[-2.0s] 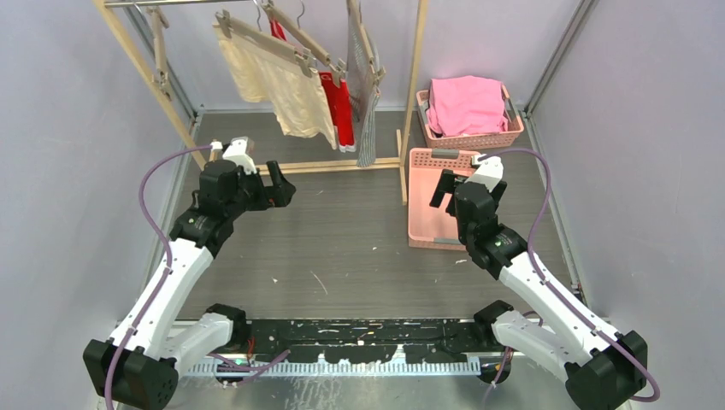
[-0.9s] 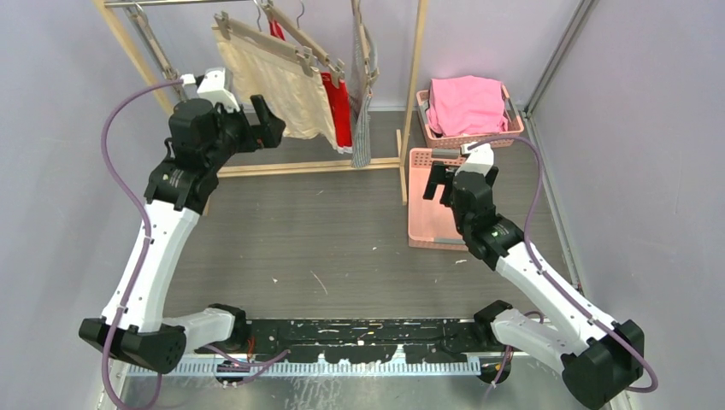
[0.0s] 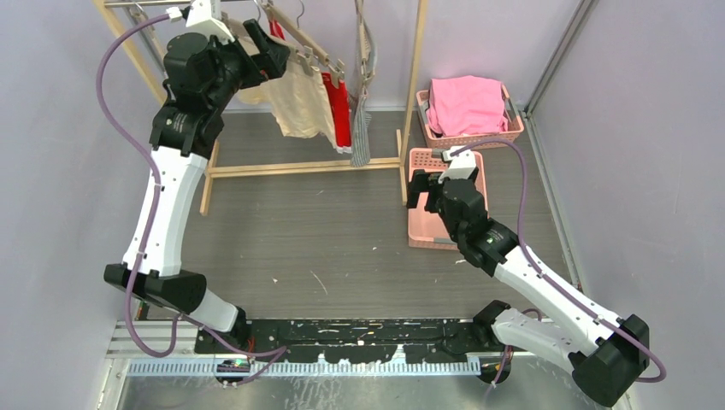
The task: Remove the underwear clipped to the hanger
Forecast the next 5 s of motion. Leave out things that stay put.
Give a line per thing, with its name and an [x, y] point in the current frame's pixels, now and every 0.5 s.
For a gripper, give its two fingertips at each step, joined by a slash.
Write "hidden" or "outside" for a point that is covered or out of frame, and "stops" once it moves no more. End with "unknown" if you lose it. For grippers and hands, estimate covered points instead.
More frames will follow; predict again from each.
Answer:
beige underwear: [284, 83] [281, 79] [283, 81] [276, 80] [260, 85] [263, 85] [263, 79] [266, 79] [262, 77] [249, 85] [244, 127]
wooden clip hanger: [265, 40] [263, 39] [264, 40] [261, 40] [251, 43] [251, 45] [252, 42] [253, 41] [249, 43] [235, 52] [230, 86]
red underwear: [318, 86] [318, 85] [318, 86] [317, 85] [314, 86] [312, 89] [306, 88] [308, 88] [300, 89] stops
robot's left gripper: [250, 57]/[286, 47] [245, 51]/[279, 36] [248, 53]/[282, 36] [243, 54]/[277, 37] [231, 58]/[257, 48] [238, 55]/[249, 51] [245, 52]/[248, 51] [247, 49]/[250, 48] [244, 51]/[248, 50] [227, 54]/[231, 54] [223, 105]/[226, 105]
robot's right gripper: [411, 183]/[446, 181] [406, 186]/[440, 182] [402, 192]/[436, 186] [402, 193]/[436, 187] [399, 194]/[432, 188] [396, 196]/[429, 189] [395, 196]/[428, 189] [394, 202]/[427, 195] [391, 204]/[423, 197] stops

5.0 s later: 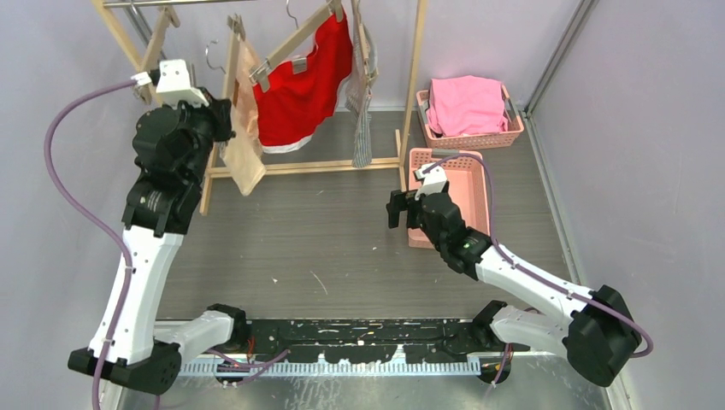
beige underwear: [244, 122] [256, 193] [290, 236] [321, 237] [330, 240] [335, 242] [336, 244] [328, 255] [309, 264] [308, 255] [314, 254]
wooden clip hanger: [229, 82] [247, 158] [287, 207] [315, 216] [323, 218] [329, 216] [332, 213] [332, 210] [330, 191] [329, 178] [333, 174]
robot's left gripper: [222, 99]/[225, 99] [240, 177]/[243, 177] [273, 219]/[275, 219] [295, 226]/[297, 227] [300, 229]/[302, 230] [302, 226]/[303, 228] [304, 221]/[305, 223] [303, 226]/[304, 228] [301, 203]/[302, 205] [304, 191]/[305, 192] [305, 192]/[306, 194]
robot's right gripper: [388, 205]/[420, 198] [385, 204]/[417, 196] [375, 196]/[406, 183] [370, 191]/[390, 168] [363, 202]/[371, 174] [367, 192]/[369, 181] [367, 203]/[367, 179] [374, 202]/[373, 193] [371, 202]/[376, 176] [361, 190]/[361, 164] [341, 179]/[343, 148]

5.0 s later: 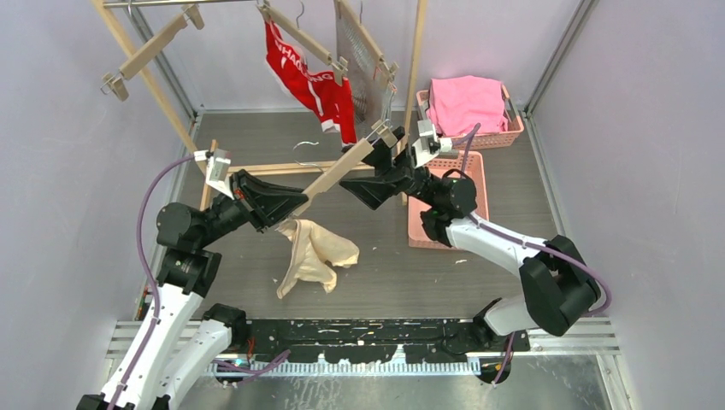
beige underwear: [314, 254] [322, 249] [326, 245] [330, 243] [333, 244] [339, 263] [348, 267] stops
wooden clip hanger: [333, 174] [335, 166] [338, 163] [341, 164] [344, 164] [344, 166] [344, 168] [339, 172] [337, 172] [318, 165] [254, 194]
robot's left gripper: [305, 192]/[306, 194] [310, 190]/[310, 191] [303, 187]/[310, 199] [293, 195]/[307, 210] [304, 198]/[314, 208] [302, 196]/[313, 210] [305, 182]/[316, 199] [313, 187]/[318, 196] [319, 197]/[320, 200] [307, 197]/[308, 199] [244, 225]/[247, 226]
robot's right gripper: [341, 179]/[343, 148] [329, 154]/[330, 151] [330, 158]/[331, 154] [332, 159]/[333, 156] [337, 160]/[337, 156] [337, 160]/[338, 156] [334, 164]/[335, 160] [328, 167]/[329, 164] [326, 165]/[327, 161] [326, 185]/[335, 157] [339, 237]/[364, 216]

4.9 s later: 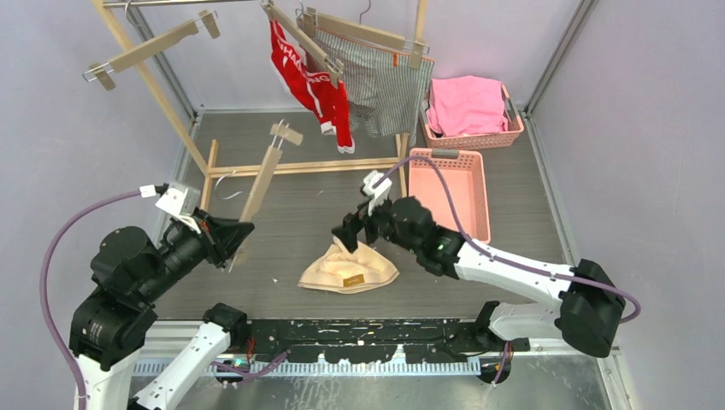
beige underwear: [348, 267] [348, 267] [350, 264] [440, 205] [471, 191] [451, 205] [442, 211] stops
wooden clip hanger: [258, 193] [227, 202] [225, 159] [220, 131] [217, 107] [209, 79] [210, 60] [199, 39] [195, 36] [199, 37] [190, 47]
robot's left gripper: [250, 220]/[252, 221] [222, 224]/[225, 224] [220, 182]/[223, 182] [212, 152]/[216, 152] [217, 142]/[221, 142] [204, 94]/[207, 94] [210, 83]/[213, 83] [198, 52]/[202, 52] [196, 53]/[199, 52] [194, 60]/[212, 58] [153, 49]/[191, 45]
robot's right gripper: [334, 227]/[358, 205] [348, 273]/[371, 253] [363, 258]/[365, 257] [443, 181]/[445, 181] [457, 193]/[459, 193] [429, 200]/[462, 203] [436, 188]/[470, 193] [431, 190]/[465, 194] [429, 193]/[463, 197] [419, 197]/[453, 198] [414, 201]/[448, 200]

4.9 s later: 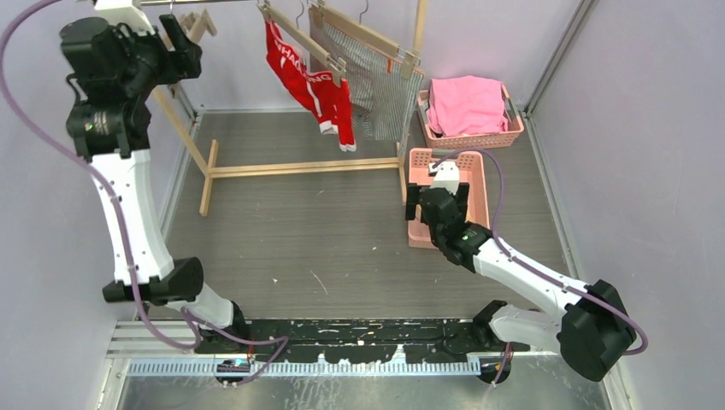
wooden clip hanger: [190, 48] [189, 46] [181, 45] [176, 46] [178, 47] [181, 49] [185, 49] [190, 49] [191, 46] stops
red underwear: [315, 86] [315, 86] [315, 86] [313, 86] [312, 86] [306, 86] [308, 85] [310, 83] [303, 78] [295, 83] [283, 130]
wooden clip hanger: [304, 38] [304, 38] [304, 38] [304, 38] [303, 39] [300, 41] [299, 40] [297, 39] [289, 37] [280, 42] [268, 89]
grey striped underwear: [372, 79] [371, 79] [370, 79] [370, 79] [369, 79] [367, 79] [366, 81] [364, 82] [361, 83] stops
robot's left gripper: [163, 50]/[199, 47] [149, 79]/[186, 75] [228, 77]/[257, 79] [239, 62]/[269, 63] [259, 57]/[287, 56] [272, 45]/[303, 44] [278, 50]/[309, 51] [290, 53]/[293, 54] [285, 52]/[289, 53] [276, 49]/[280, 49] [267, 92]/[271, 92]
robot's right gripper: [414, 200]/[448, 200] [402, 197]/[438, 192] [385, 159]/[386, 159] [363, 131]/[363, 131] [345, 129]/[345, 129] [325, 140]/[325, 139] [319, 146]/[319, 146] [320, 150]/[321, 150] [327, 160]/[327, 160] [334, 164]/[334, 164] [338, 164]/[338, 164]

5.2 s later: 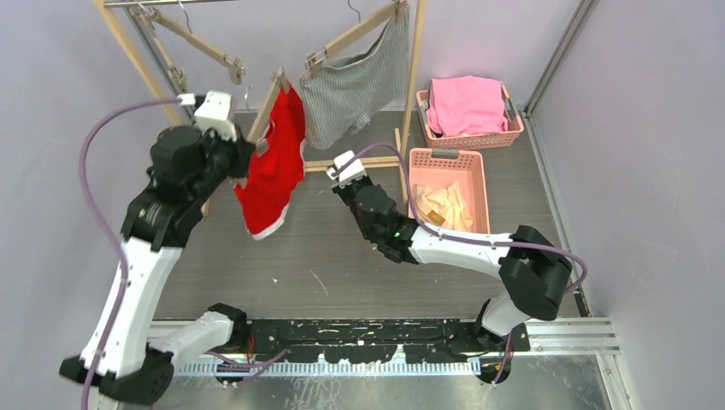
red underwear: [273, 165] [261, 240] [294, 258] [307, 253] [309, 245] [317, 247] [262, 283] [298, 266] [309, 260] stops
wooden clip hanger: [258, 127] [262, 203] [288, 225] [301, 225] [310, 215] [313, 215] [317, 197] [324, 183] [329, 178] [333, 175] [333, 173]
robot's left gripper: [249, 143]/[253, 143] [247, 221]/[250, 223] [267, 243]/[269, 245] [280, 243]/[282, 245] [287, 228]/[288, 231] [289, 227]/[290, 229] [295, 213]/[296, 216] [304, 198]/[305, 200] [308, 195]/[309, 197] [311, 194]/[312, 196] [306, 190]/[309, 194]
robot's right gripper: [346, 166]/[346, 166] [349, 187]/[362, 178] [361, 180]/[381, 156] [353, 195]/[353, 166] [355, 198]/[352, 167] [351, 185]/[350, 178] [353, 187]/[354, 156] [358, 175]/[361, 147] [348, 170]/[346, 144] [336, 163]/[335, 147] [335, 164]/[335, 148]

